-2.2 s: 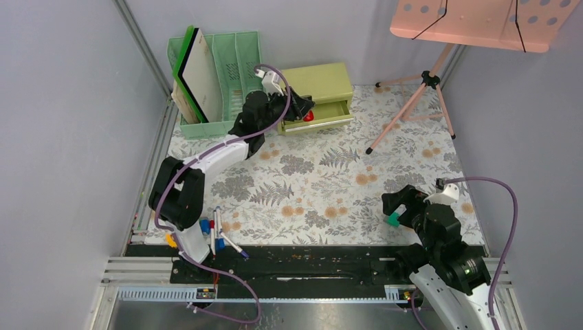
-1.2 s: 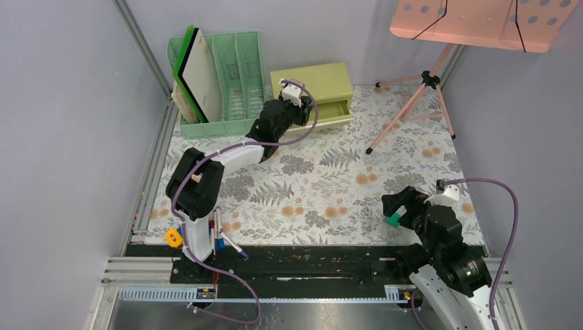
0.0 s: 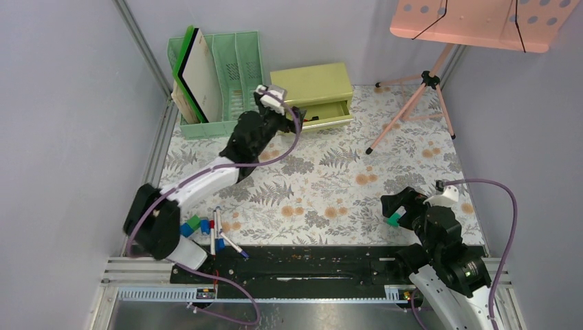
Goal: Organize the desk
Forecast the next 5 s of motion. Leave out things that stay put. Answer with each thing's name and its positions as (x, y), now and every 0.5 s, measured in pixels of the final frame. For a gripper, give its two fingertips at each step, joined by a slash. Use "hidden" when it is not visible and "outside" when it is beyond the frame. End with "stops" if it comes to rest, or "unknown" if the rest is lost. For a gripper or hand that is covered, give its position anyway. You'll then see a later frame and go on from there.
small teal block: (394, 219) hidden hidden hidden (394, 219) (394, 219) (394, 219) (390, 217) (385, 214) (381, 205) (378, 202)
robot's left gripper: (281, 98)/(305, 108) (252, 152)/(273, 159) (249, 208)/(261, 200) (246, 224)/(264, 211) (245, 217)/(264, 205) (247, 218)/(267, 205) (249, 215)/(269, 202) (249, 215)/(268, 203) (248, 217)/(268, 204) (246, 217)/(266, 205) (233, 204)/(253, 194)
robot's right gripper: (383, 196)/(405, 205) (377, 198)/(400, 207) (366, 203)/(387, 214) (363, 207)/(385, 218) (372, 205)/(397, 218) (385, 207)/(409, 223) (384, 211)/(406, 227) (381, 211)/(396, 221) (375, 210)/(389, 219) (372, 200)/(385, 209) (367, 196)/(380, 203)

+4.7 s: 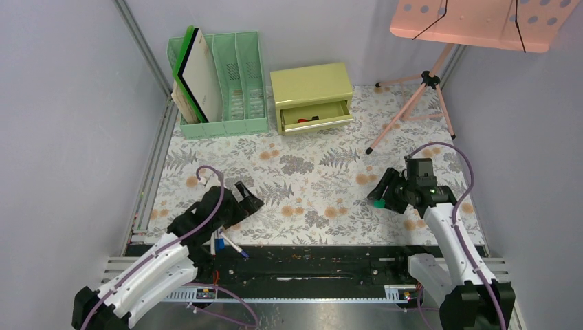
small teal block: (379, 201) (376, 202) (374, 202) (359, 192) (336, 153) (329, 127) (327, 110) (325, 107) (325, 110) (326, 111) (329, 108)
robot's left gripper: (242, 214)/(262, 202) (216, 194)/(238, 186) (202, 185)/(229, 182) stops
robot's right gripper: (369, 196)/(382, 204) (366, 197)/(379, 204) (365, 197)/(378, 205) (349, 188)/(362, 195) (326, 152)/(339, 158) (318, 116)/(332, 120) (317, 102)/(332, 105) (316, 106)/(330, 108) (317, 111)/(331, 113) (315, 110)/(337, 113) (323, 123)/(345, 128)

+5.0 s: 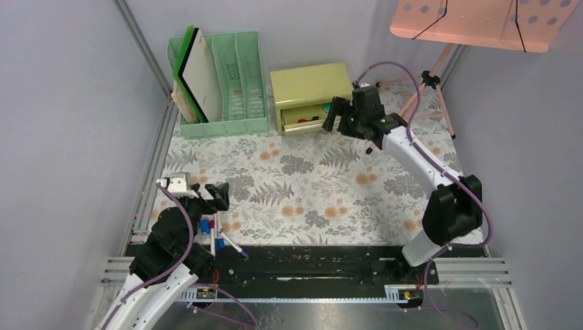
robot's left gripper: (199, 184)/(227, 183) (206, 185)/(234, 185) (216, 188)/(243, 190) stops
robot's right gripper: (324, 126)/(346, 131) (324, 164)/(343, 172) (317, 158)/(328, 167) (310, 139)/(315, 144) (307, 123)/(312, 128) (305, 116)/(314, 123) (300, 114)/(313, 122) (305, 128)/(321, 136) (310, 142)/(321, 152) (307, 133)/(310, 141) (306, 119)/(306, 120)

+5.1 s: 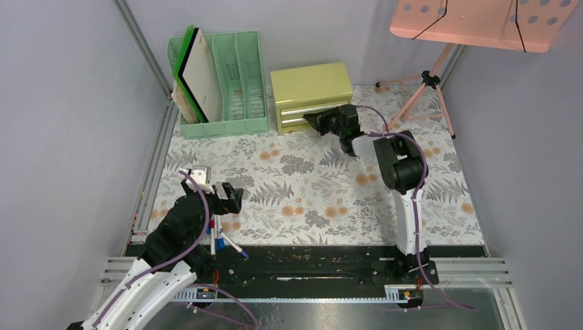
robot's right gripper: (305, 115)/(305, 115) (305, 110)/(305, 111) (309, 129)/(310, 134) (315, 143)/(317, 153) (308, 128)/(310, 137) (303, 118)/(305, 127) (300, 119)/(302, 127) (299, 118)/(300, 125) (298, 114)/(299, 121) (298, 113)/(298, 116) (300, 118)/(300, 121)

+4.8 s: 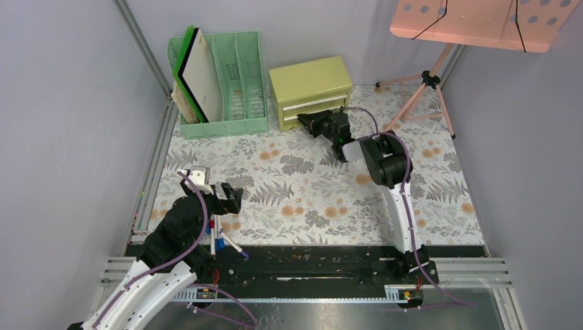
yellow-green drawer cabinet: (311, 92) (309, 101) (308, 106) (308, 106) (308, 106) (309, 104) stops
yellow-green upper drawer: (314, 104) (317, 111) (320, 116) (320, 116) (320, 116) (319, 114) stops
black-lined lower drawer: (314, 114) (317, 122) (320, 127) (320, 127) (320, 127) (318, 125) (316, 121) (315, 119) (317, 123) (320, 128) (321, 129)
robot's left gripper: (215, 185)/(241, 188) (215, 185)/(241, 188) (216, 185)/(242, 188) (239, 166)/(264, 173) (271, 124)/(296, 131) (278, 105)/(304, 110) (281, 101)/(303, 103) (281, 103)/(303, 104) (281, 103)/(303, 104) (281, 103)/(303, 105) (270, 103)/(295, 105)
robot's right gripper: (299, 115)/(299, 118) (303, 127)/(304, 129) (307, 135)/(307, 135) (308, 131)/(310, 138) (309, 129)/(312, 139) (307, 125)/(308, 133) (304, 120)/(305, 127) (303, 121)/(303, 122) (307, 126)/(307, 128) (312, 135)/(312, 137) (317, 142)/(318, 153)

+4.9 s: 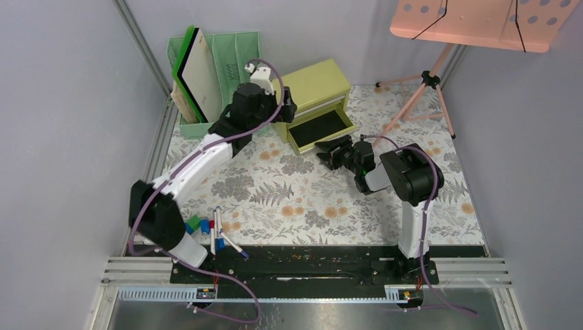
robot's left gripper: (271, 103)/(295, 106) (241, 139)/(266, 140) (228, 190)/(250, 182) (227, 205)/(249, 193) (216, 224)/(238, 207) (210, 234)/(230, 216) (207, 233)/(225, 218) (212, 228)/(225, 220) (218, 234)/(231, 227) (222, 234)/(232, 228) (230, 228)/(233, 227)
robot's right gripper: (316, 142)/(318, 152) (323, 156)/(328, 169) (332, 192)/(341, 204) (358, 187)/(375, 196) (370, 197)/(390, 206) (368, 204)/(388, 212) stops

